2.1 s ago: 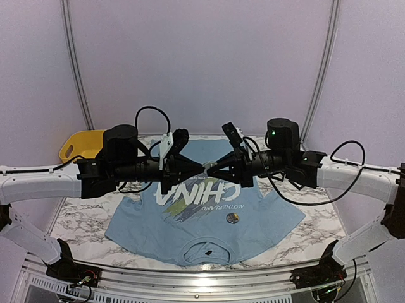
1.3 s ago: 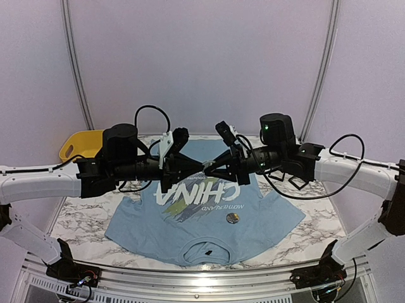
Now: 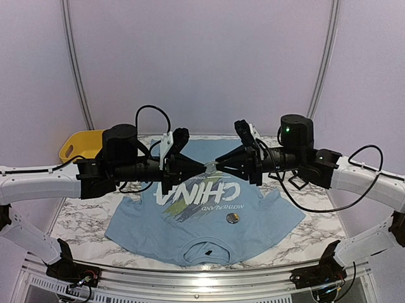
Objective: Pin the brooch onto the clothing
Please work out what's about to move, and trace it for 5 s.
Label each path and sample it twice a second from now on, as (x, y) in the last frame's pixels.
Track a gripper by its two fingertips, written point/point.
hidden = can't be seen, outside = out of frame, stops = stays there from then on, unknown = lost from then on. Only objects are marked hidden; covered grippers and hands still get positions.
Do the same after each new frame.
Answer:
round yellow brooch: (211, 167) (215, 172) (227, 189) (228, 196) (224, 203) (218, 211) (213, 216) stops
robot's left gripper: (205, 169)/(205, 169) (202, 163)/(205, 171) (204, 210)/(208, 222) (209, 223)/(211, 230) (209, 229)/(209, 229) (210, 225)/(210, 225) (210, 221)/(210, 221) (209, 220)/(209, 220) stops
robot's right gripper: (217, 167)/(217, 163) (217, 166)/(217, 166) (235, 197)/(235, 197) (233, 196)/(233, 196) (229, 205)/(229, 205) (222, 212)/(222, 212) (218, 218)/(218, 218) (217, 220)/(217, 220) (217, 219)/(217, 219) (220, 216)/(220, 216) (218, 221)/(218, 221)

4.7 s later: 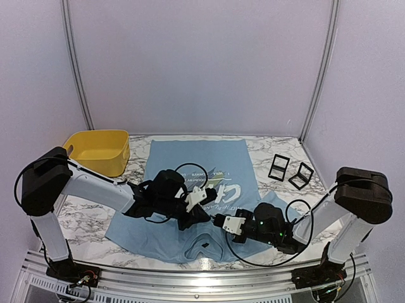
robot's left gripper: (209, 219)/(209, 219) (208, 218)/(208, 218) (206, 217)/(207, 222) (205, 216)/(206, 222) (203, 212)/(205, 218) (206, 211)/(206, 218) (207, 218)/(207, 218) stops
robot's right gripper: (219, 219)/(219, 219) (217, 223)/(217, 223) (217, 224)/(217, 224) (217, 219)/(217, 219) (216, 219)/(216, 219) (216, 219)/(216, 219) (216, 219)/(216, 219) (218, 228)/(220, 221) (219, 230)/(222, 219) (216, 217)/(217, 207) (214, 220)/(214, 215)

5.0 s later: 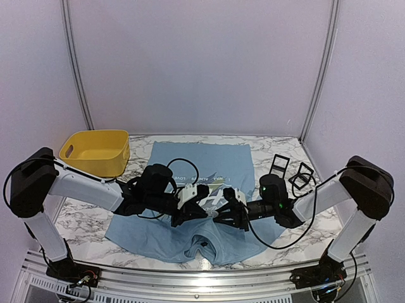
blue printed T-shirt: (200, 207) (200, 207) (199, 207) (199, 206) (199, 206) (200, 207) (200, 208) (200, 208) (202, 202) (203, 199) (203, 198)
round dark multicolored brooch: hidden hidden hidden hidden hidden hidden (220, 223) (221, 222) (226, 214) (230, 209) (231, 208)
robot's left gripper: (206, 215)/(206, 216) (206, 215)/(206, 216) (206, 215)/(206, 216) (205, 215)/(205, 215) (207, 214)/(207, 214) (205, 219)/(205, 219) (199, 225)/(197, 234) (187, 209)/(184, 239) (158, 174)/(170, 184) (152, 162)/(165, 170) (139, 149)/(155, 157)
robot's right gripper: (214, 220)/(214, 215) (212, 219)/(212, 216) (210, 216)/(211, 215) (210, 215)/(210, 215) (213, 214)/(213, 212) (220, 206)/(222, 198) (230, 197)/(237, 191) (241, 183)/(248, 180) (246, 174)/(248, 173) (246, 157)/(248, 157) (257, 152)/(261, 151)

